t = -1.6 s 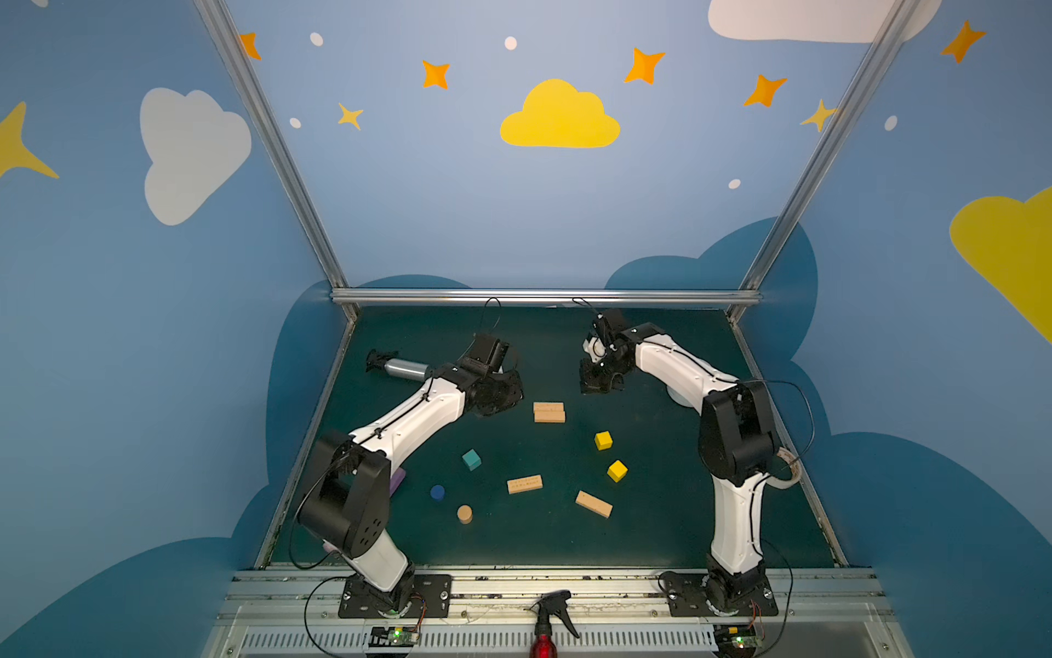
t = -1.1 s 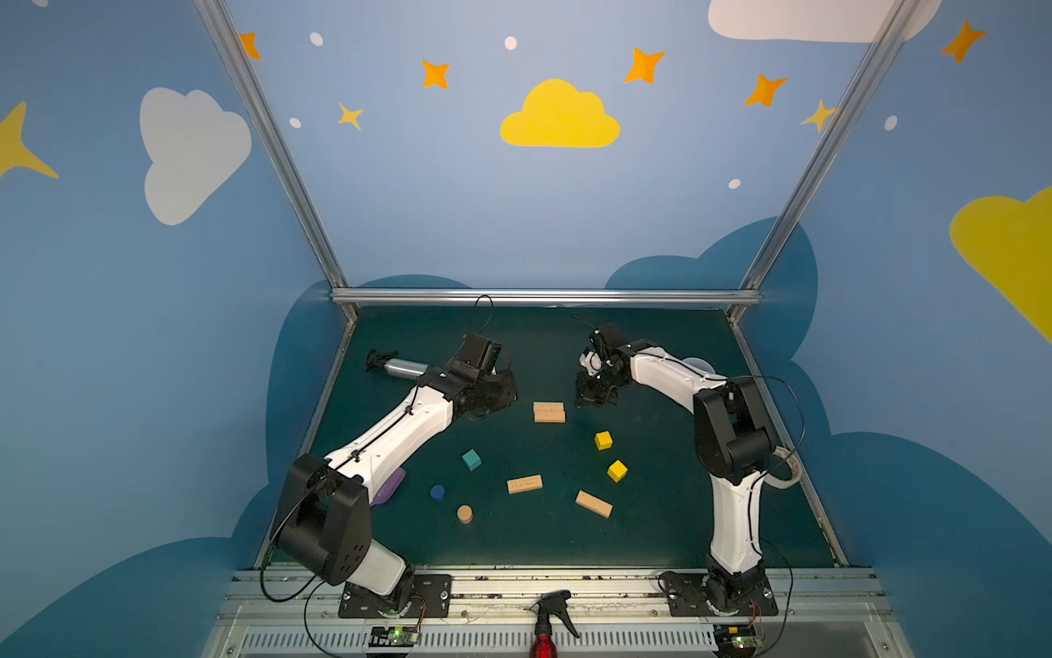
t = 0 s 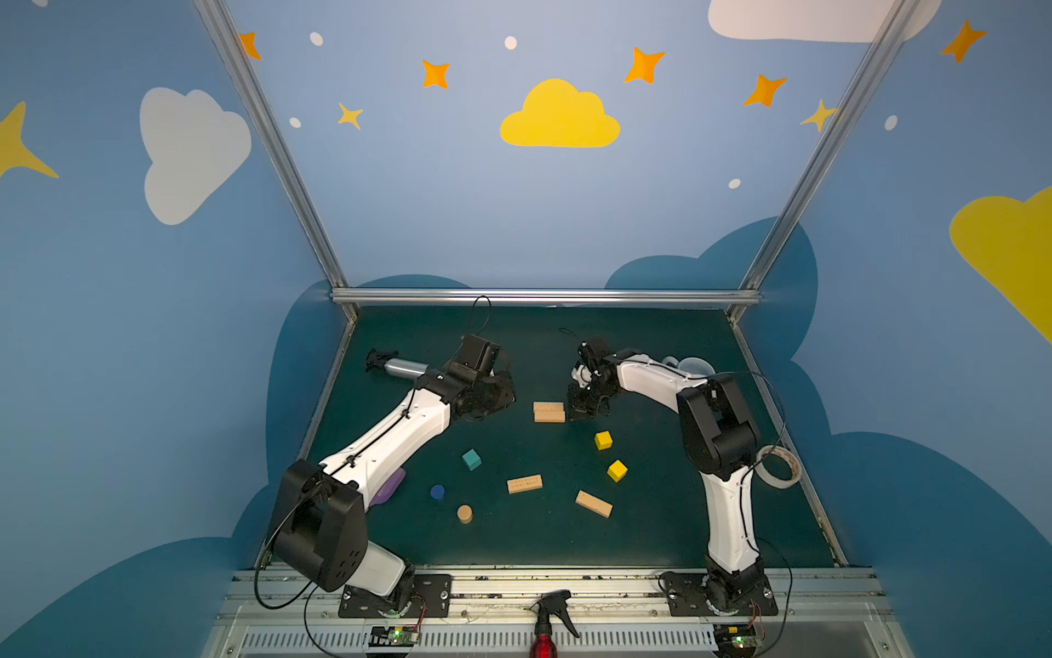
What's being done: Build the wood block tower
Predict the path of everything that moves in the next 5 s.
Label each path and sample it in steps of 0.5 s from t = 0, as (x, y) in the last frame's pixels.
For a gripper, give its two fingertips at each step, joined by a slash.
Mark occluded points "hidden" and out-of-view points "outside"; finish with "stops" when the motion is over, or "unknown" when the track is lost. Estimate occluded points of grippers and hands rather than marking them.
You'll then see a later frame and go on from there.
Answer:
left gripper: (510, 396)/(503, 406) (509, 397)/(502, 407) (508, 398)/(501, 408) (508, 398)/(501, 408) (511, 404)/(505, 415) (534, 442)/(526, 462) (538, 479)/(529, 504) (536, 480)/(534, 506) (527, 474)/(536, 499) (517, 474)/(536, 492) (506, 480)/(536, 489)
right gripper: (569, 408)/(574, 413) (567, 410)/(571, 415) (566, 411)/(569, 418) (566, 411)/(570, 417) (575, 407)/(580, 412) (597, 403)/(602, 411) (604, 411)/(610, 421) (611, 412)/(617, 424) (615, 410)/(621, 422) stops

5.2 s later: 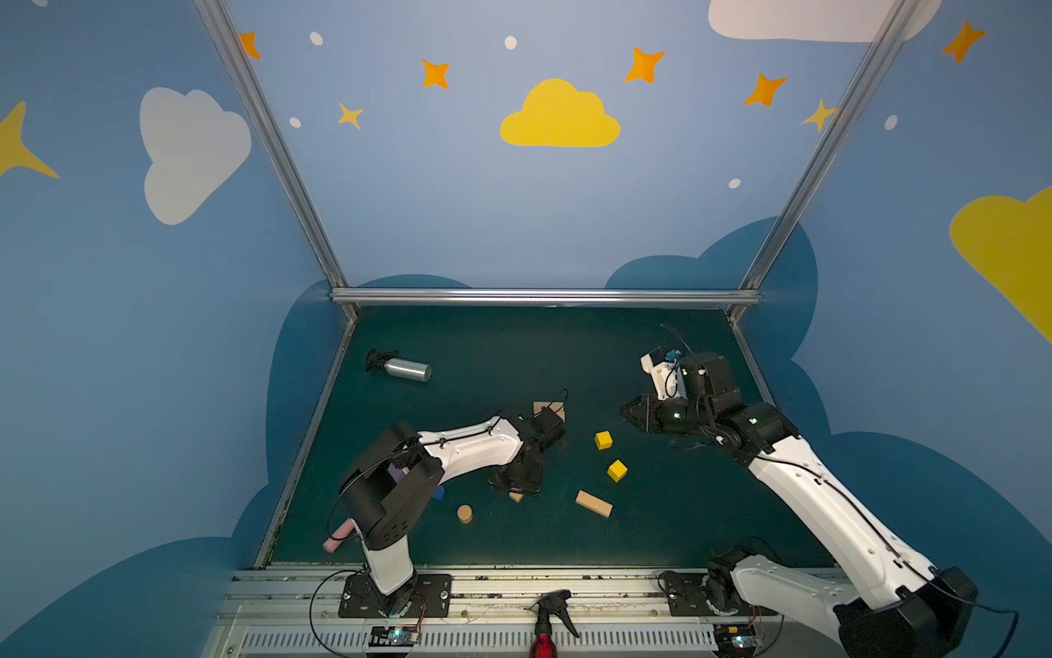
rectangular wood block: (519, 484) (519, 485) (523, 472) (533, 437) (542, 403) stops
left gripper: (501, 484)/(534, 489) (507, 486)/(531, 489) (514, 473)/(533, 474) (524, 438)/(543, 439) (534, 403)/(552, 404) stops

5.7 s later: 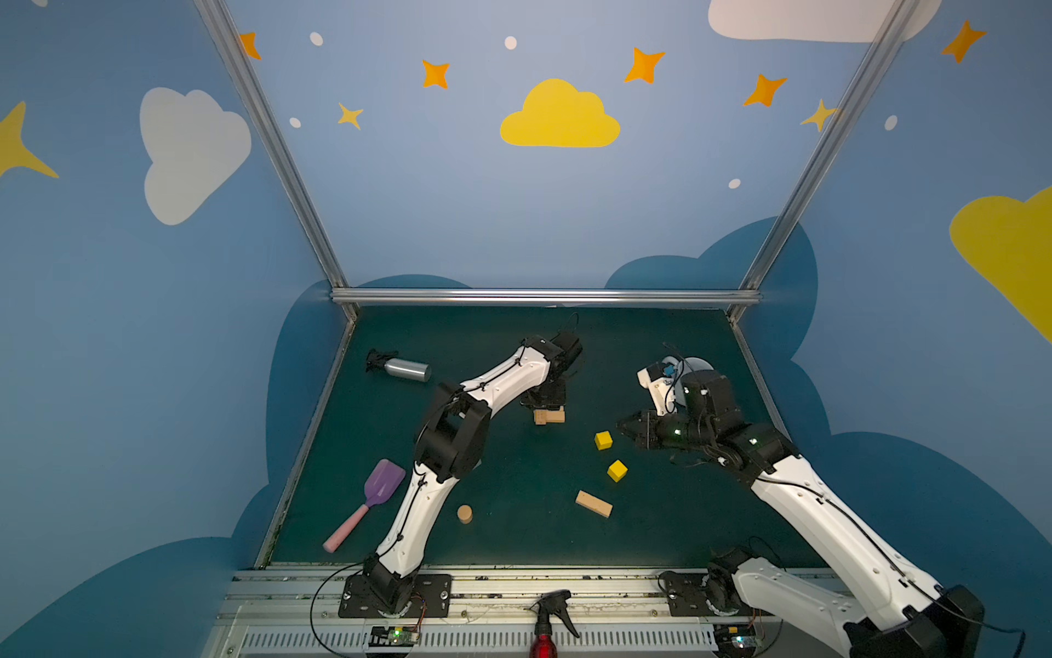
left gripper: (529, 405)/(552, 405) (524, 404)/(547, 402) (519, 403)/(542, 400) (511, 424)/(526, 419) (500, 433)/(511, 408) stops
right gripper: (620, 423)/(626, 434) (607, 451)/(618, 460) (593, 479)/(610, 485) (582, 512)/(603, 500) (575, 505)/(602, 493) (574, 517)/(602, 502) stops

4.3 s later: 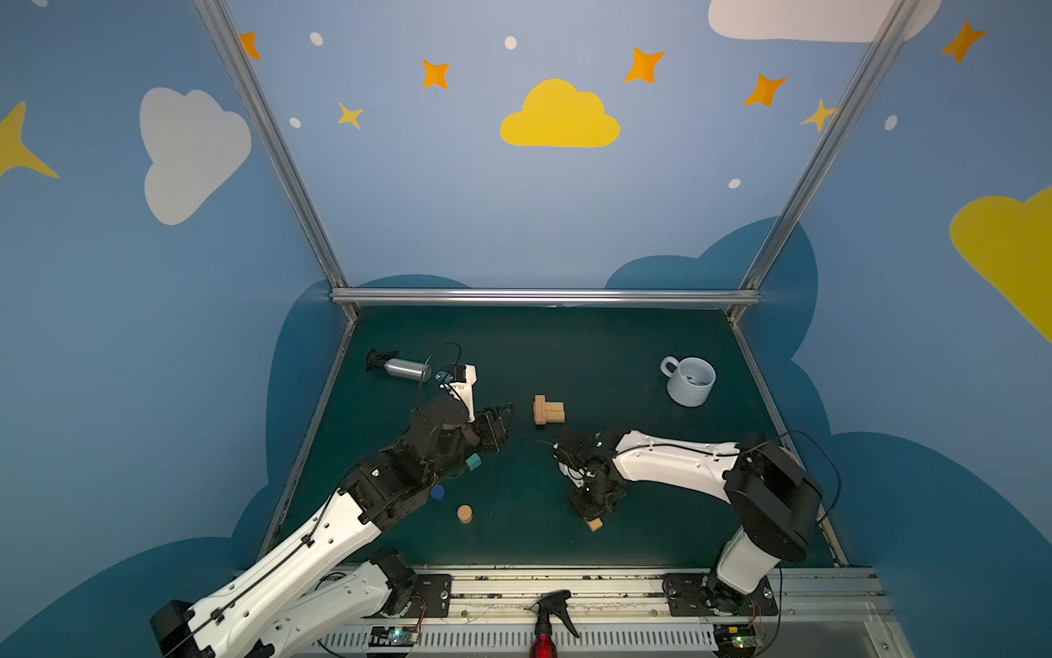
rectangular wood block: (588, 513) (588, 513) (580, 488) (578, 449) (570, 425) (563, 408) stops
left gripper: (501, 433)/(510, 408) (501, 433)/(510, 408) (501, 433)/(509, 409) (498, 433)/(507, 407) (484, 438)/(493, 412) (477, 440)/(485, 414) (473, 440)/(479, 413) (466, 442)/(472, 414) stops
right gripper: (579, 515)/(598, 507) (579, 515)/(598, 507) (570, 489)/(590, 482) (568, 450)/(587, 444) (561, 424)/(580, 420) (554, 407)/(573, 404) stops

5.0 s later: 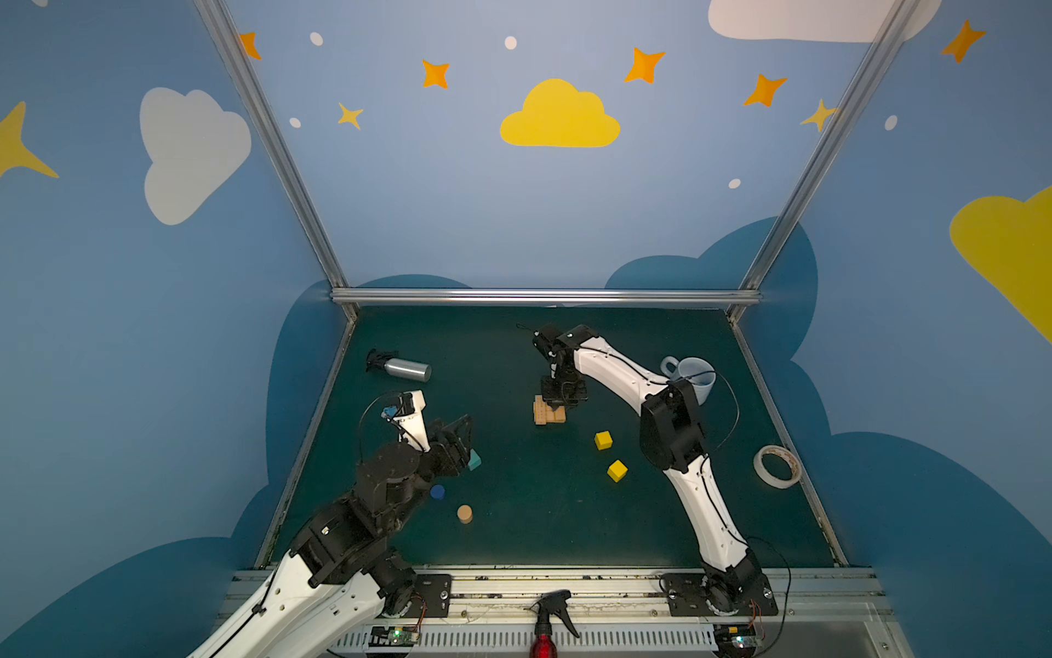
right gripper: (549, 403)/(567, 401) (549, 403)/(567, 401) (549, 403)/(567, 401) (549, 403)/(567, 401) (549, 403)/(567, 401) (549, 404)/(568, 402) (548, 404)/(570, 403) (547, 404)/(574, 403) (547, 398)/(583, 398) (554, 387)/(596, 387) (569, 392)/(609, 397)

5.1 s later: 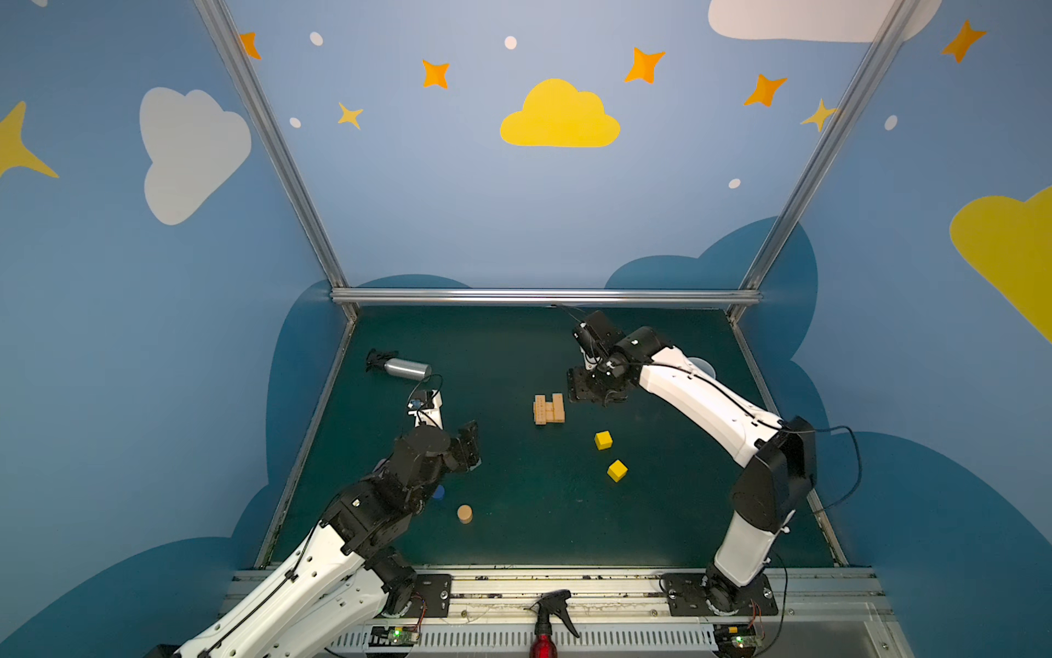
left gripper: (472, 449)/(475, 423) (464, 451)/(482, 433) (460, 458)/(484, 451) (460, 462)/(490, 454) (457, 466)/(488, 457) (455, 466)/(487, 459) (457, 464)/(485, 457) (460, 464)/(481, 457) (461, 460)/(480, 453) (466, 447)/(485, 440) (490, 419)/(510, 415)
right gripper: (572, 393)/(612, 400) (588, 410)/(625, 416) (600, 424)/(636, 429) (608, 423)/(643, 429) stops

